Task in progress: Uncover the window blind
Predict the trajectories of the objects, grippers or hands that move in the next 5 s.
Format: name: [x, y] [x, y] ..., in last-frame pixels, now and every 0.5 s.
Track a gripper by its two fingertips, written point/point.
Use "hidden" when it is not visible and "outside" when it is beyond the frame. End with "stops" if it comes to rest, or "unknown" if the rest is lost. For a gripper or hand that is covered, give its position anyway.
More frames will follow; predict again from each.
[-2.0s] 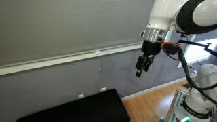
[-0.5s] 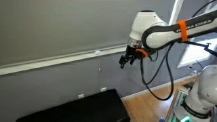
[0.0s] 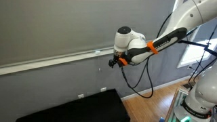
gripper: [121, 63]/[112, 67] [116, 65]/[108, 69] [116, 65]/[108, 68] [116, 65]/[108, 69] [113, 66]/[105, 69] [109, 66]/[102, 69] [105, 67]/[98, 69] [103, 68]/[96, 70] [100, 70]/[97, 71] [99, 70]/[98, 70] [100, 72]/[99, 72]

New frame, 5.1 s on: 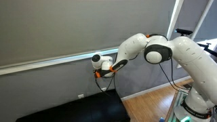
gripper: [100, 72]/[99, 73] [103, 76]/[102, 76] [101, 74]/[100, 75] [99, 72]/[98, 72] [101, 73]/[100, 73] [102, 74]/[101, 74] [104, 76]/[103, 77] [102, 75]/[101, 75] [100, 72]/[99, 73] [100, 72]/[99, 72] [99, 76]/[98, 77]

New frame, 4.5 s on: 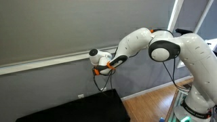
grey roller blind with pull cord: [81, 27] [83, 28] [85, 29] [87, 29] [89, 30] [91, 30] [88, 32] [88, 34] [88, 34] [87, 30] [87, 26]
gripper: [100, 71]/[99, 72] [99, 76]/[98, 76] [98, 79]/[96, 80] [96, 82]/[95, 83] [97, 82]/[96, 83] [99, 85]/[98, 86] [99, 86]/[98, 87] [100, 90]/[99, 91] [97, 89]/[96, 90] [94, 84]/[93, 85] [94, 76]/[93, 77]

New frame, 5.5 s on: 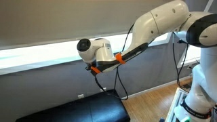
grey roller blind with pull cord: [86, 20] [84, 13] [81, 6] hidden hidden hidden hidden hidden hidden hidden hidden
gripper: [95, 66]/[94, 67] [99, 55]/[98, 56] [103, 44]/[102, 45] [107, 37]/[105, 38] [106, 36]/[105, 37] [107, 23]/[105, 24] [107, 21]/[105, 22] [108, 25]/[104, 27] [109, 26]/[101, 31] [108, 30]/[100, 35] [108, 37]/[101, 45]

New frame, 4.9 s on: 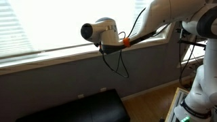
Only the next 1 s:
gripper: [108, 36]/[101, 43] [105, 48]/[97, 55] [105, 56]/[97, 64]

